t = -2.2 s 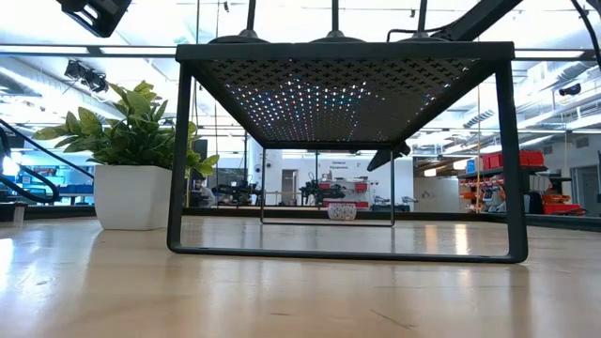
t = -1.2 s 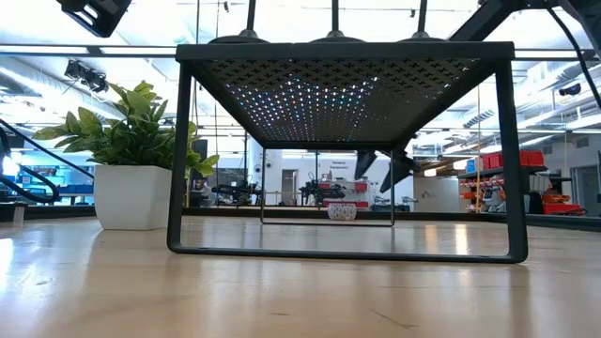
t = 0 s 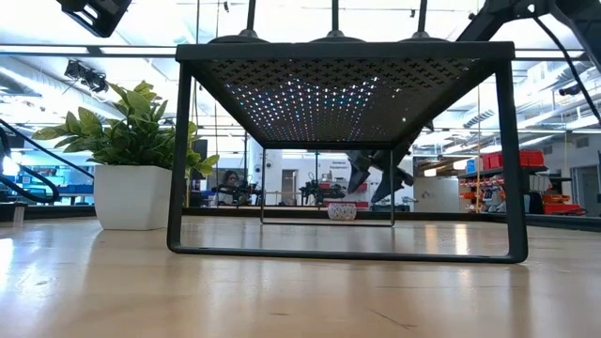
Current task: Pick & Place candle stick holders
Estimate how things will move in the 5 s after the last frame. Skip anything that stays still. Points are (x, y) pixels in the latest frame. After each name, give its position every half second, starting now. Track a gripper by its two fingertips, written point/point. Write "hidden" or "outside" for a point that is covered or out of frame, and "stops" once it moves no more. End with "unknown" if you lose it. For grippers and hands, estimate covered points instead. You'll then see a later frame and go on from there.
robot's right gripper: (349, 182)/(373, 190) (346, 182)/(367, 190) (349, 188)/(371, 195) (351, 190)/(373, 196) (351, 191)/(370, 195) (345, 189)/(364, 193) (340, 194)/(358, 196) (347, 198)/(364, 199) (347, 197)/(352, 198) stops

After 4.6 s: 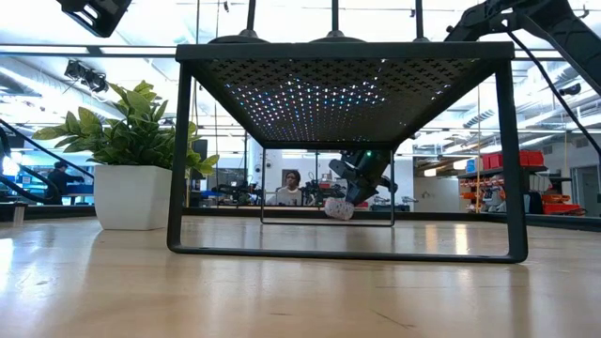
white patterned candle holder bowl: (339, 208) (341, 204) (360, 186) (386, 158) (418, 127) hidden hidden hidden hidden hidden hidden
robot's right gripper: (347, 197)/(348, 197) (350, 192)/(350, 192) (366, 173)/(366, 173) (389, 147)/(389, 147) (420, 103)/(420, 103) (415, 80)/(415, 80) (388, 86)/(388, 86) (376, 105)/(376, 105) (369, 102)/(369, 103) stops

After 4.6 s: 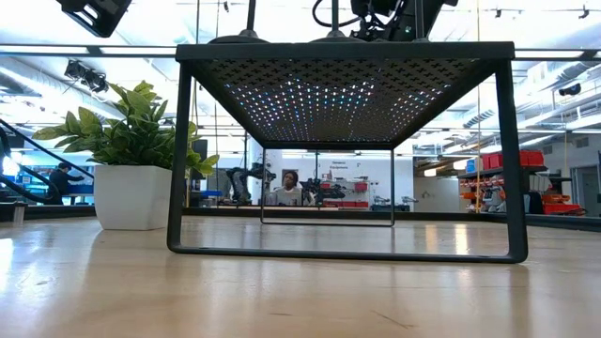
robot's right gripper: (369, 103)/(371, 104) (369, 96)/(371, 98) (372, 57)/(375, 61) (373, 18)/(375, 24) outside/(383, 5) outside outside outside outside/(435, 1) outside/(430, 2) outside/(430, 2)

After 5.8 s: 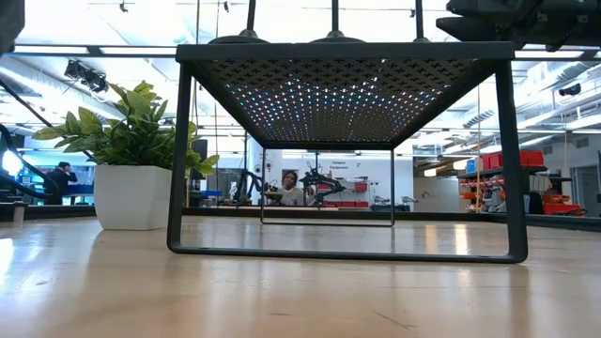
pinkish round candle holder: hidden hidden hidden hidden hidden hidden hidden (46, 15) (156, 1) hidden hidden
robot's left gripper: outside outside outside outside outside outside outside (28, 13)/(28, 13) (160, 13)/(160, 13) (219, 49)/(219, 49) (249, 105)/(249, 105)

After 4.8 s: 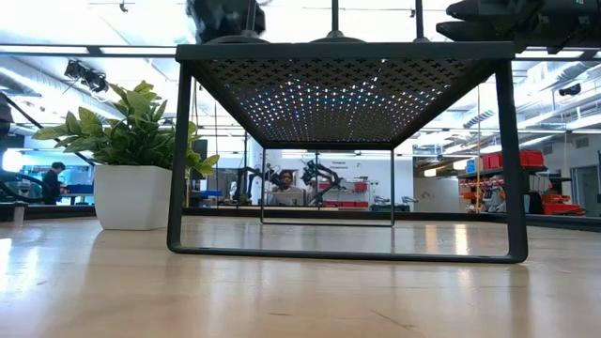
robot's left gripper: (235, 86)/(235, 86) (259, 120)/(259, 120) (268, 119)/(268, 119) (274, 117)/(275, 116) (273, 117)/(276, 114) (262, 111)/(266, 106) (253, 36)/(254, 29) (205, 30)/(201, 23) (164, 55)/(157, 48) (158, 77)/(150, 71) (138, 21)/(125, 12)
robot's right gripper: outside/(430, 7) outside/(430, 7) outside/(430, 7) outside/(430, 7) outside/(430, 7) outside/(430, 7) outside/(426, 12) (454, 14)/(448, 28) (467, 43)/(463, 53) (466, 67)/(462, 76) (472, 68)/(466, 79)

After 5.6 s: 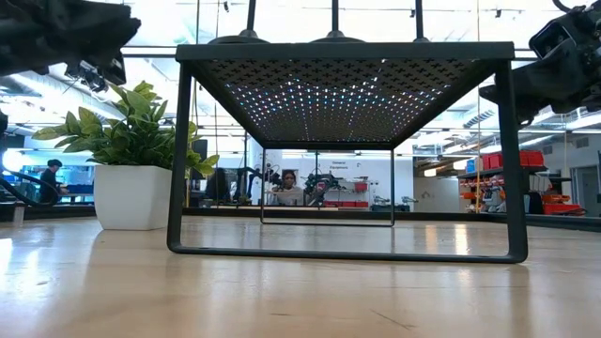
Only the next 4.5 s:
robot's left gripper: (141, 23)/(131, 13) (137, 14)/(127, 1) (142, 18)/(132, 6) (152, 30)/(146, 20) (160, 42)/(156, 33) stops

